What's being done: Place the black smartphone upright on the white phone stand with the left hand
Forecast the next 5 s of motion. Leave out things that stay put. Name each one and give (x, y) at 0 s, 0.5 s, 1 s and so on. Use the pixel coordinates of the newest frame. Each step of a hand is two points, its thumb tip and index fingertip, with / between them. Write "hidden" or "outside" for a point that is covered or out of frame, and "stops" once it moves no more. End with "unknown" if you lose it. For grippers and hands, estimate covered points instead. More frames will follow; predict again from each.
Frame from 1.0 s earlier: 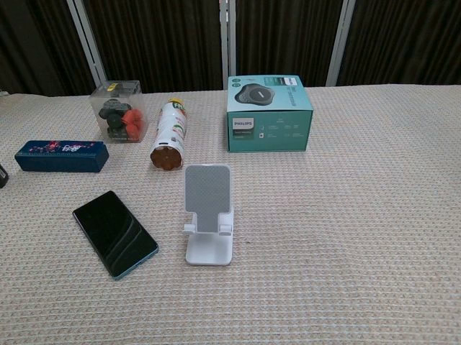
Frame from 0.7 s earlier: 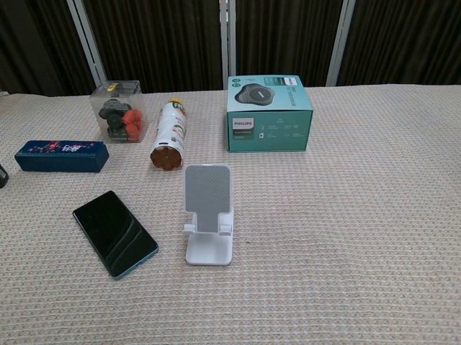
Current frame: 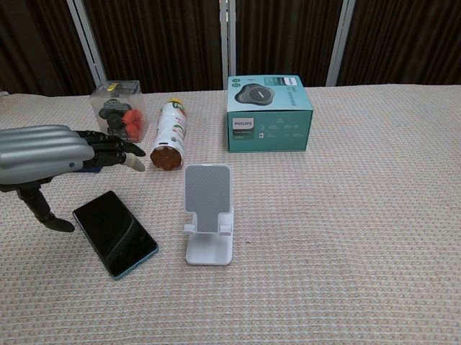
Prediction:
black smartphone: (115, 233) (115, 233) (115, 233) (118, 216) (122, 162) (177, 129) (202, 154) (210, 169) (207, 163) (207, 166) (208, 170)
left robot hand: (73, 229)/(144, 170) (84, 255)/(145, 213) (99, 260)/(154, 224) (105, 246)/(149, 209) (114, 192)/(158, 152) (150, 152)/(215, 143) (175, 172)/(238, 183) (181, 191)/(242, 203) (179, 185)/(242, 196) (174, 186)/(249, 198) (164, 168)/(269, 164)

